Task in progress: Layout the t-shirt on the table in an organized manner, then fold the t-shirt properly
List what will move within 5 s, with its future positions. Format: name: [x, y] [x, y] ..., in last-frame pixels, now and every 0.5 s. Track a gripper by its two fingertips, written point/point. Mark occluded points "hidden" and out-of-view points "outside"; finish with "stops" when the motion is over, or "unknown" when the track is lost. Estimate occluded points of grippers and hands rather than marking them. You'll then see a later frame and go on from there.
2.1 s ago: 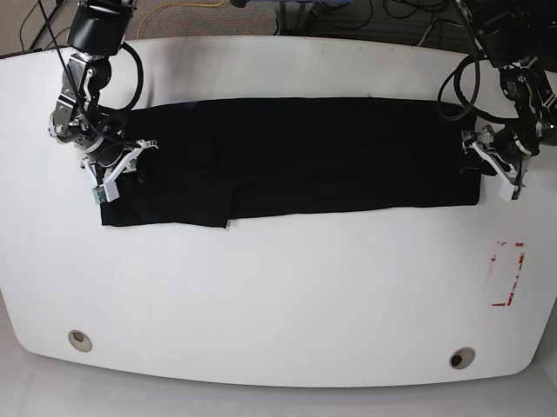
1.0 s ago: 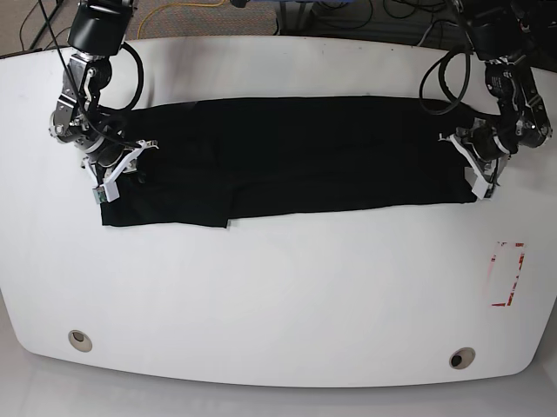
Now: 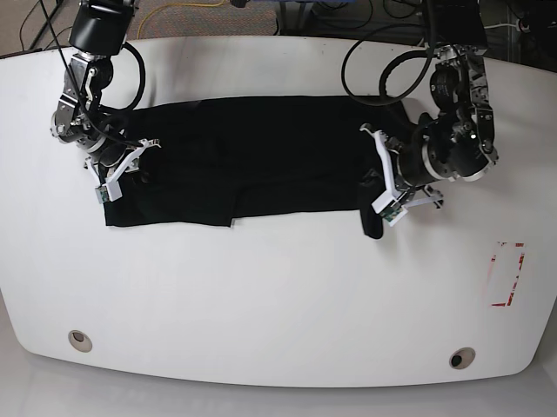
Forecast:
black t-shirt with sun print: [254, 159] [241, 159] stops
robot's left gripper: [361, 188]/[359, 186] [316, 185]/[314, 183] [317, 184]/[314, 181] [306, 196]/[285, 172] [371, 207]/[346, 188] [369, 192]/[346, 175] [349, 178]/[331, 162] [326, 174]/[322, 170] [268, 156]/[266, 150] [289, 177]/[277, 146] [365, 198]/[350, 184]

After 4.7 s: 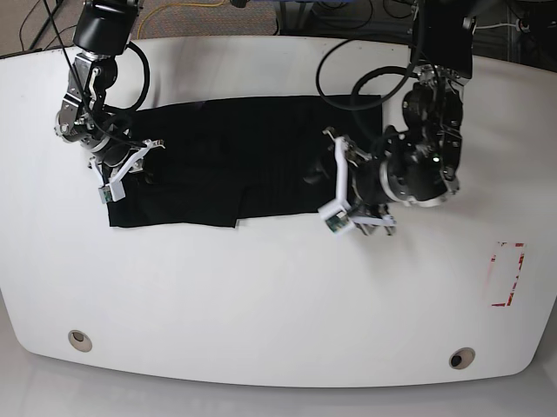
black t-shirt with sun print: [244, 159] [245, 159] [246, 160] [250, 164] [254, 168] [265, 171] [277, 175] [273, 173] [260, 173] stops
robot's left gripper: [321, 207]/[303, 179] [354, 184]/[351, 180] [362, 163]/[360, 161] [368, 164]/[366, 162] [381, 182]/[380, 180] [401, 191]/[400, 190] [401, 190]/[399, 189] [391, 184]/[389, 183] [374, 179]/[372, 177] [351, 175]/[349, 174] [316, 165]/[315, 163]
robot's right gripper: [159, 179]/[152, 180] [159, 180]/[152, 182] [162, 184]/[150, 187] [157, 207]/[118, 214] [139, 207]/[104, 207] [134, 192]/[108, 187] [173, 181]/[149, 176] [194, 184]/[169, 183] [178, 197]/[171, 197] [197, 203]/[191, 206] [255, 206]/[249, 210]

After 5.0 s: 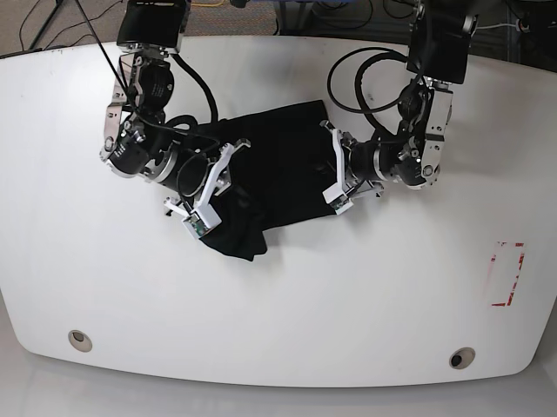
black t-shirt with sun print: [259, 175] [261, 174] [263, 172] [268, 172] [275, 173] [282, 175] stops
robot's left gripper: [316, 165]/[315, 163] [314, 164]/[312, 162] [314, 164]/[312, 162] [315, 167]/[313, 166] [332, 182]/[322, 175] [334, 193]/[323, 185] [364, 212]/[344, 201] [461, 242]/[441, 235] [481, 227]/[461, 221] [474, 212]/[453, 205] [470, 202]/[450, 196]
robot's right gripper: [255, 206]/[249, 210] [270, 198]/[264, 203] [278, 186]/[247, 211] [277, 190]/[244, 216] [273, 193]/[240, 221] [259, 172]/[226, 196] [296, 155]/[266, 179] [351, 157]/[325, 187] [368, 175]/[343, 208] [306, 176]/[279, 207] [287, 172]/[261, 201]

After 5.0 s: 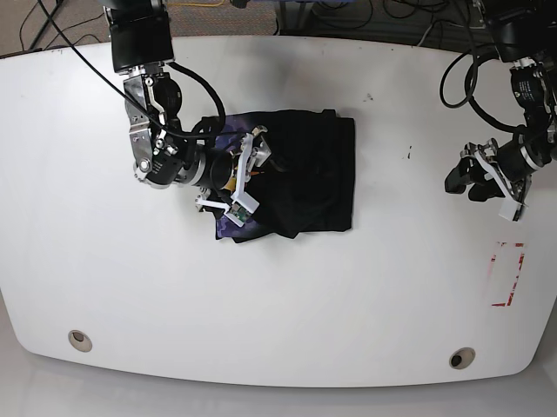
black t-shirt with sun print: [282, 175] [282, 175] [283, 175] [283, 175] [283, 175] [283, 175] [283, 175] [284, 174] [285, 173] [287, 171] [303, 166]
robot's left gripper: [470, 202]/[450, 196] [471, 202]/[451, 195] [471, 203]/[451, 196] [461, 204]/[441, 196] [457, 197]/[437, 187] [460, 209]/[438, 199] [425, 234]/[402, 217] [347, 216]/[334, 202] [294, 166]/[288, 158] [321, 150]/[316, 142] [349, 182]/[344, 174]
robot's right gripper: [287, 172]/[261, 201] [335, 180]/[309, 208] [369, 216]/[342, 244] [315, 166]/[290, 197] [330, 123]/[305, 155] [366, 129]/[343, 159] [313, 186]/[286, 217] [256, 223]/[241, 240] [237, 231]/[229, 238] [239, 203]/[231, 209] [249, 160]/[241, 165]

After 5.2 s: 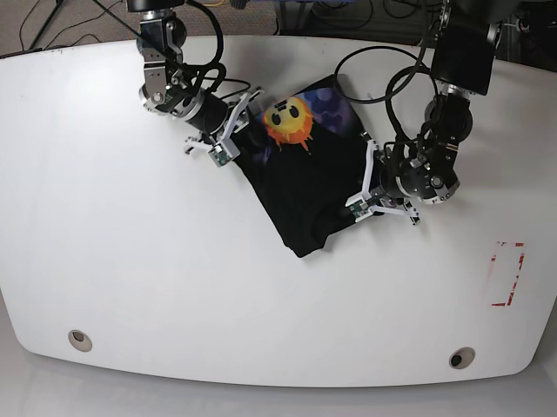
black t-shirt with sun print: [310, 162] [338, 165] [339, 165] [339, 165] [339, 165] [345, 162] [372, 162] [457, 157] [503, 155] [515, 154] [535, 146]
robot's left gripper: [365, 193]/[360, 185] [381, 211]/[376, 203] [377, 231]/[372, 223] [345, 235]/[339, 226] [307, 196]/[299, 189] [317, 173]/[310, 168] [355, 169]/[348, 163] [446, 161]/[439, 156] [482, 160]/[476, 155] [494, 159]/[487, 153] [522, 152]/[516, 146]
robot's right gripper: [265, 144]/[257, 149] [302, 126]/[294, 132] [308, 128]/[300, 135] [251, 161]/[242, 167] [213, 174]/[203, 180] [211, 175]/[202, 180] [212, 174]/[203, 180] [212, 173]/[202, 179] [213, 173]/[203, 179] [211, 164]/[201, 170] [205, 160]/[195, 166]

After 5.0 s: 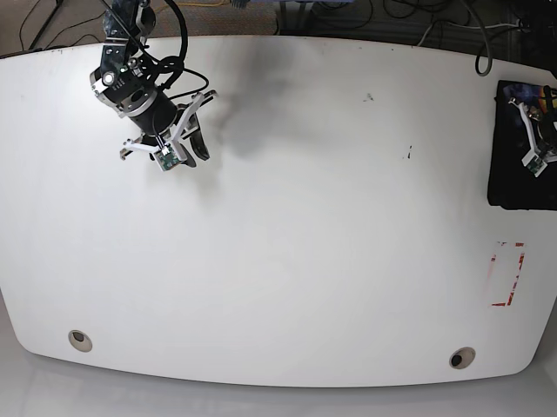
plain black t-shirt: hidden hidden [275, 259] [281, 258] [292, 257] [302, 256] stops
robot's left gripper: [522, 152]/[516, 146] [528, 153]/[522, 148] [544, 170]/[538, 166] [549, 168]/[542, 164] [549, 166]/[542, 162] [548, 167]/[541, 163] [503, 208]/[495, 204] [436, 218]/[420, 209] [407, 228]/[385, 215] [390, 240]/[367, 228] [394, 238]/[372, 226]
robot's right gripper: [205, 160]/[195, 166] [196, 157]/[186, 163] [194, 158]/[184, 164] [195, 151]/[185, 156] [196, 151]/[186, 156] [197, 152]/[187, 157] [197, 152]/[187, 157] [197, 154]/[187, 159] [204, 176]/[174, 193] [224, 233]/[192, 253] [272, 277]/[243, 296]

